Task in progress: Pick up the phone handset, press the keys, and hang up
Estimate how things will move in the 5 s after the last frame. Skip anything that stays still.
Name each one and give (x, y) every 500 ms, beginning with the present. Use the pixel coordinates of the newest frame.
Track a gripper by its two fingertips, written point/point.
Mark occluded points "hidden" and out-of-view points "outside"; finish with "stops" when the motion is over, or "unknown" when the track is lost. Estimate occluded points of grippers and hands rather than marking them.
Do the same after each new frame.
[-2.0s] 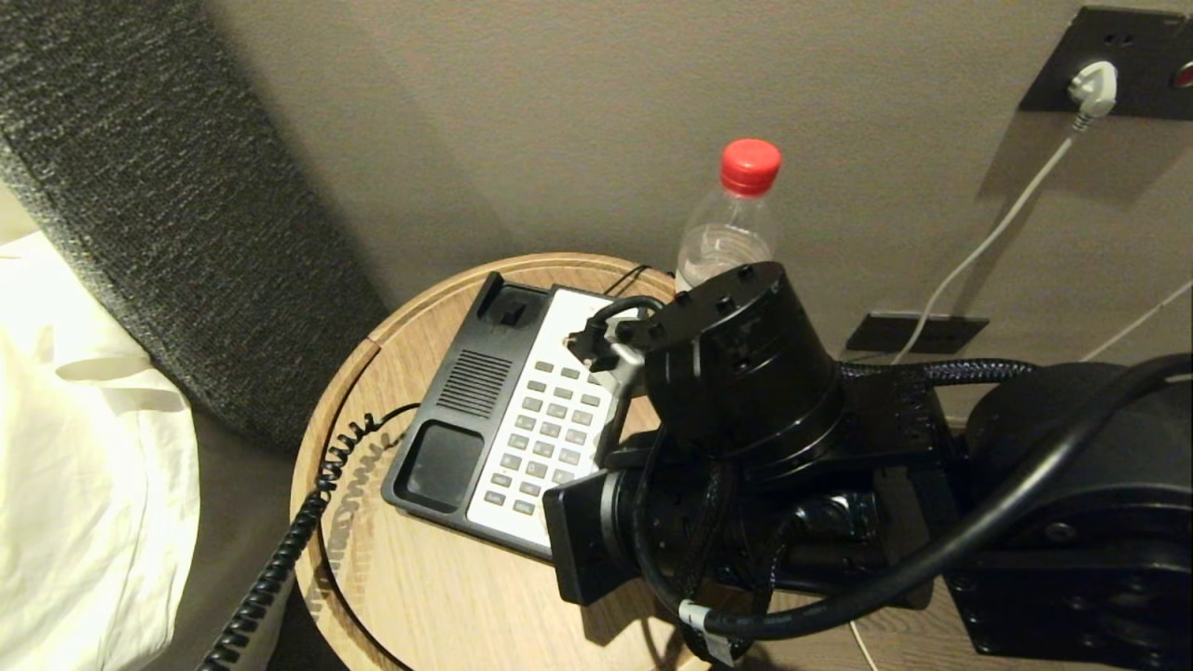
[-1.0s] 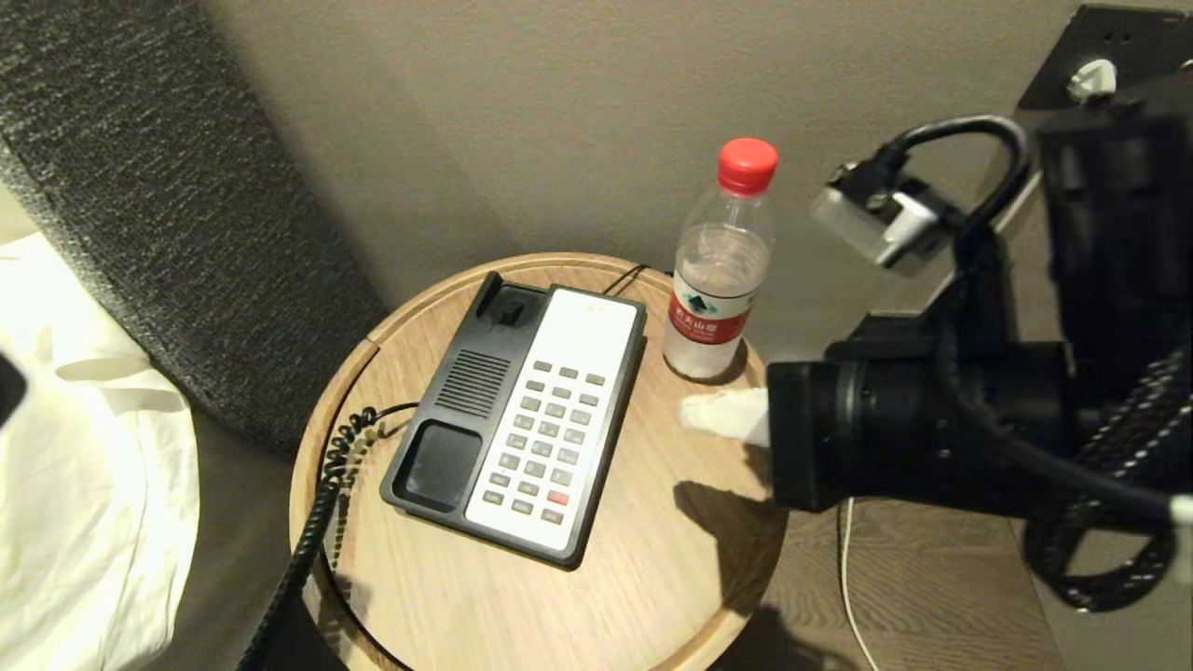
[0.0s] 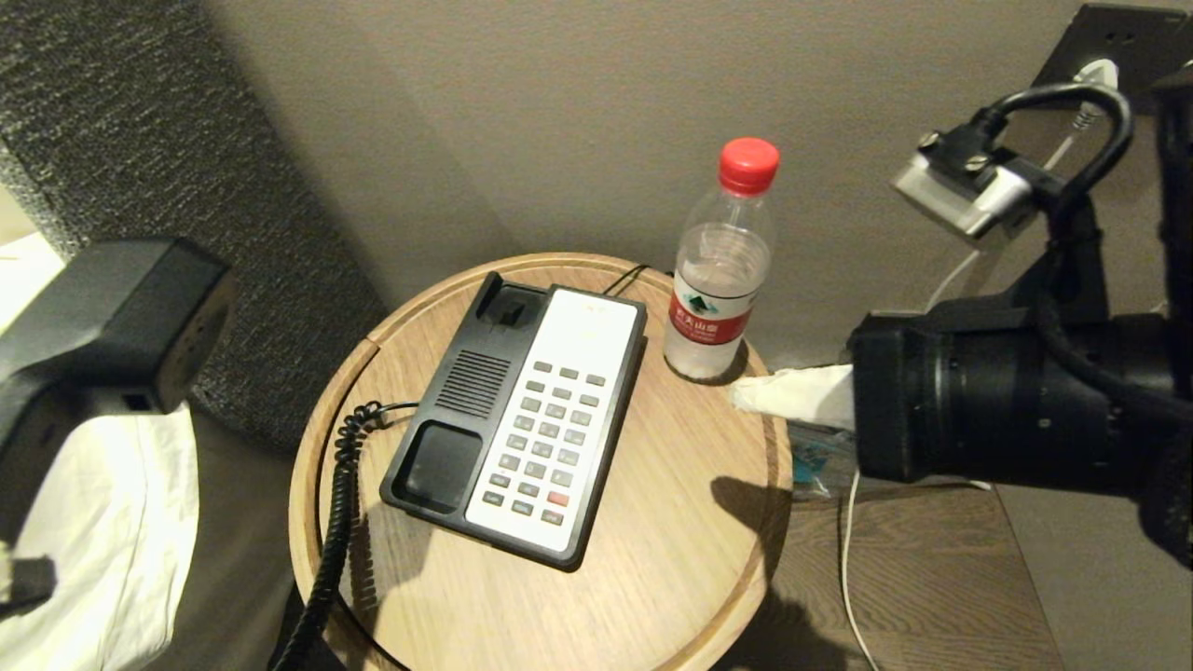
black phone handset: (37, 466) (13, 365) (5, 361) (38, 519) (245, 502) (380, 428) (414, 403) (446, 381) (447, 391) (453, 395) (457, 397)
left gripper: (9, 568)/(47, 583) outside outside (56, 650)/(67, 623) (282, 540)/(266, 531) (418, 420)/(405, 430) (447, 394)/(436, 406) (474, 370)/(464, 384) (479, 376)/(468, 391) (487, 377)/(474, 394) (494, 382)/(479, 397)
right gripper: (729, 390)/(733, 399) (624, 442)/(628, 451) (596, 478)/(600, 487) (629, 455)/(633, 464) (701, 398)/(705, 408) (753, 360)/(757, 369) (780, 370)/(784, 380) (805, 380)/(809, 390) (805, 380)/(809, 390) (807, 386)/(811, 396) (811, 395)/(815, 404)

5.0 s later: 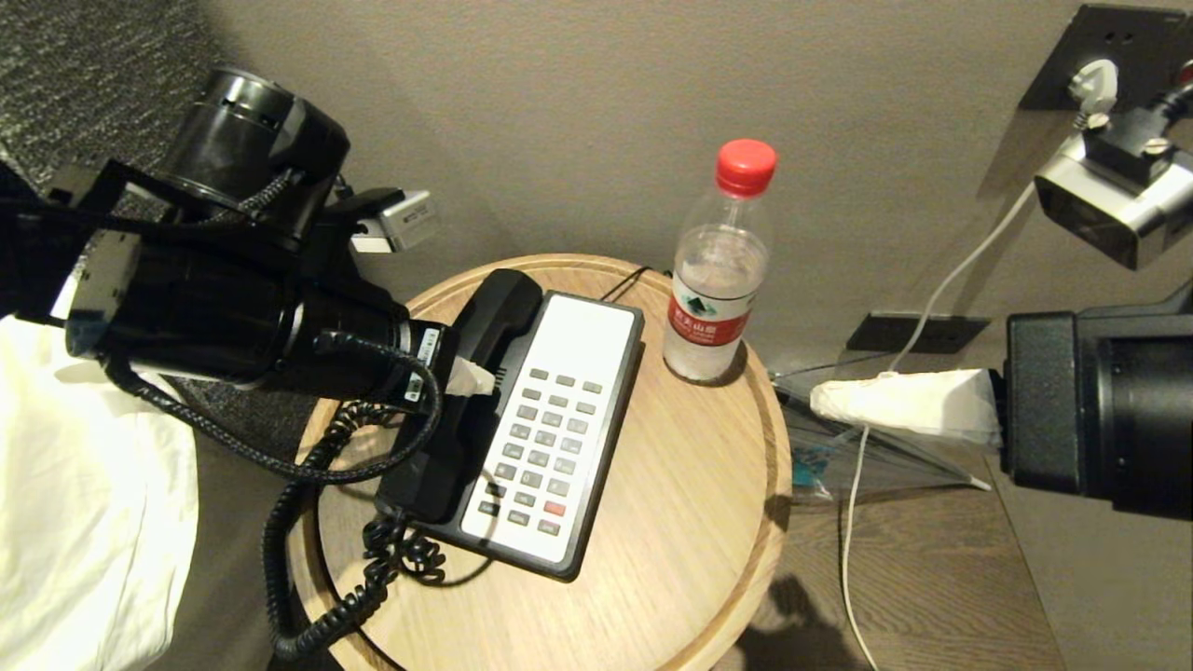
left gripper: (494, 382)/(479, 397) (494, 365)/(480, 382) (511, 382)/(496, 401) (479, 349)/(453, 379) (287, 350)/(276, 363) (45, 395)/(45, 408) outside outside outside outside outside
right gripper: (811, 395)/(815, 404) (815, 395)/(818, 405) (815, 397)/(818, 406) (802, 422)/(805, 431) (718, 401)/(721, 410) (606, 474)/(610, 483) (545, 547)/(549, 555) (555, 527)/(559, 534) (548, 515)/(551, 523) (539, 504)/(543, 511) (540, 497)/(544, 505)

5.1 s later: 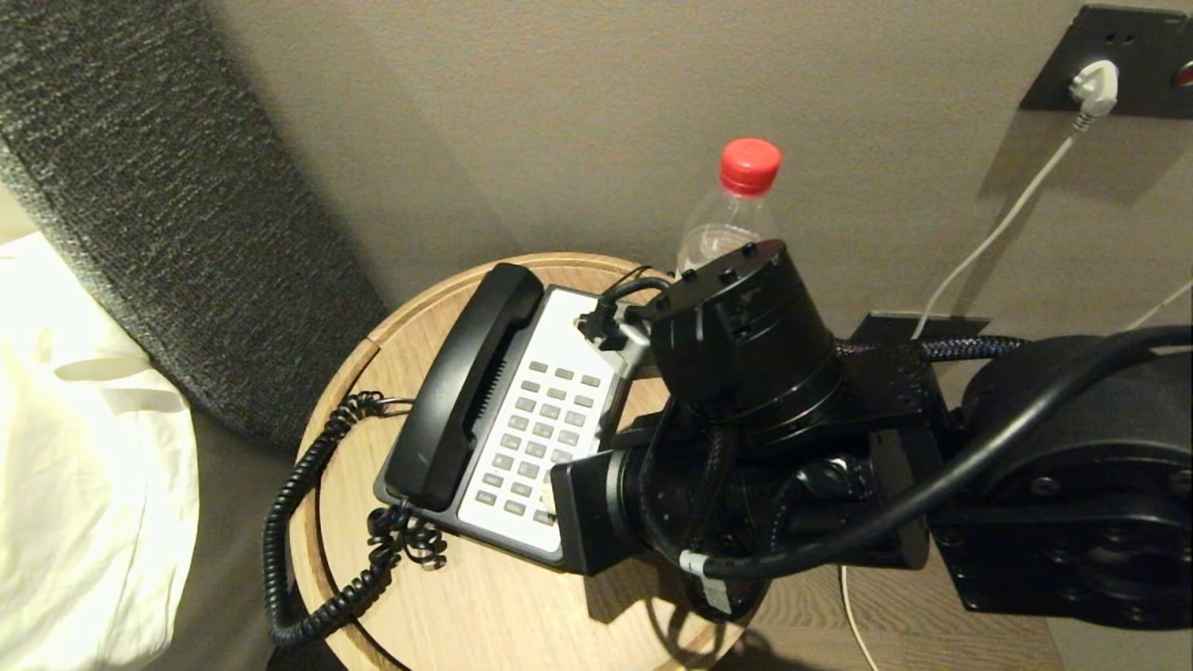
right gripper: (541, 496)/(544, 503) (537, 500)/(540, 508) (534, 512)/(538, 519) (533, 516)/(536, 524) (536, 511)/(540, 519) (534, 509)/(537, 516) (535, 516)/(539, 524) (536, 516)/(540, 524) (558, 495)/(561, 503) (627, 425)/(630, 435) (783, 315)/(787, 324)

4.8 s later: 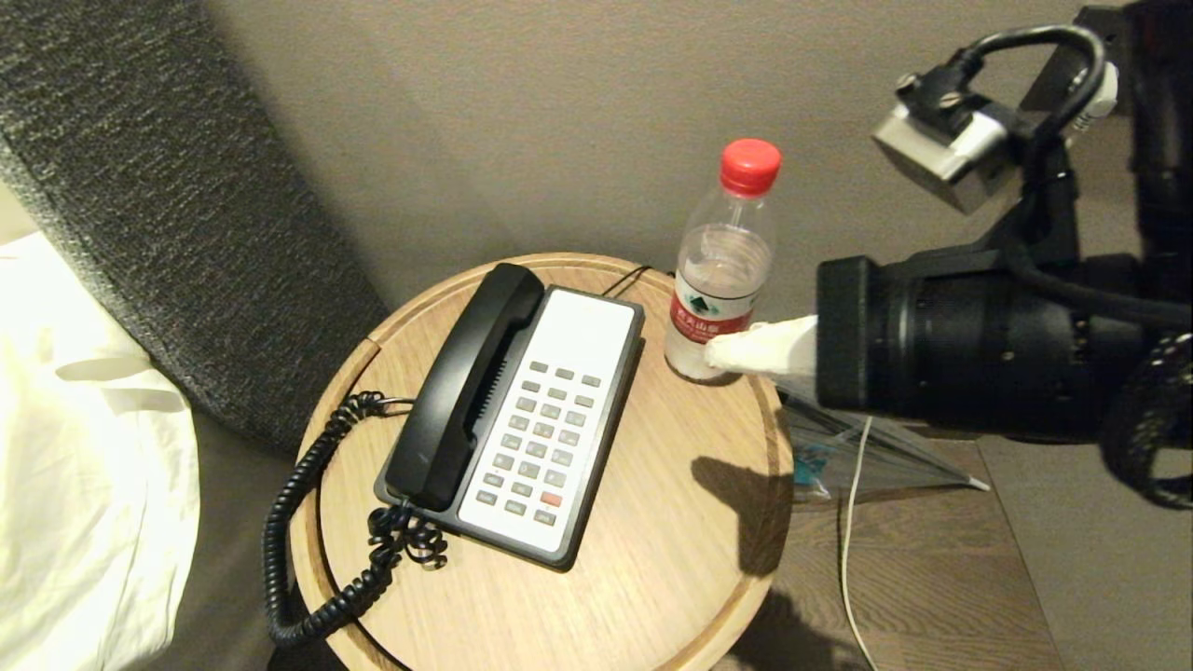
right gripper: (705, 349)/(708, 358) (902, 265)/(906, 274) outside outside outside outside outside outside outside outside outside

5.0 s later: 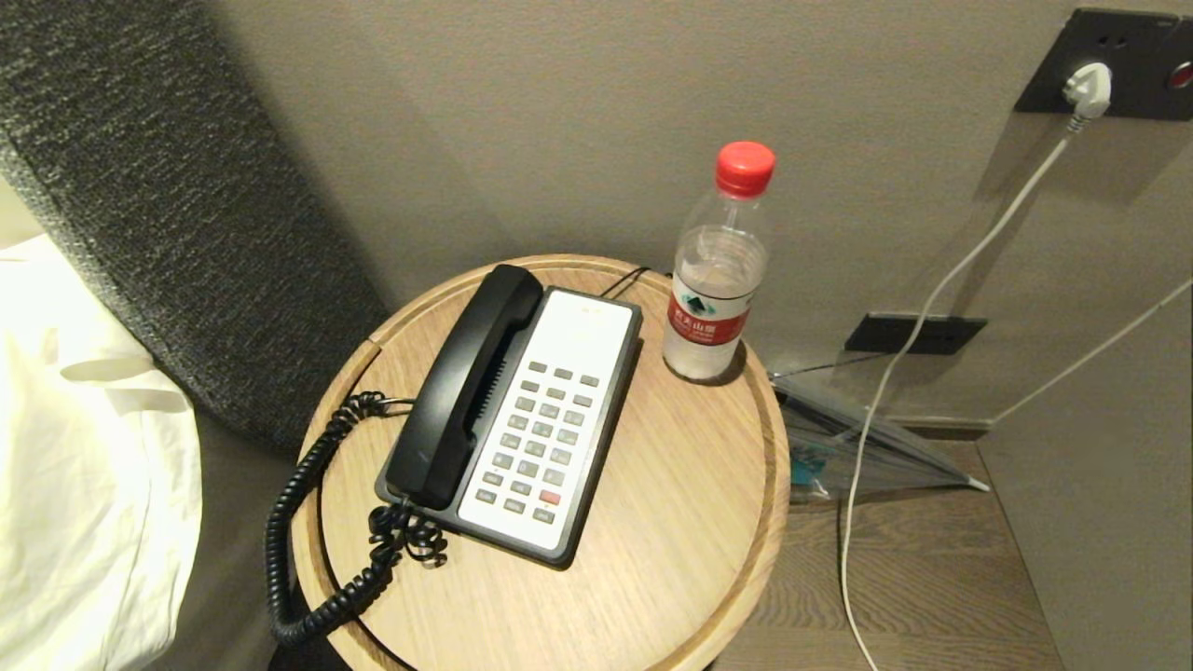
black phone handset: (459, 386) (460, 386) (475, 388) (489, 395) (502, 407) (509, 416) stops
phone base with white keypad: (511, 423) (511, 423) (522, 421) (531, 426) (539, 435) (545, 442) stops

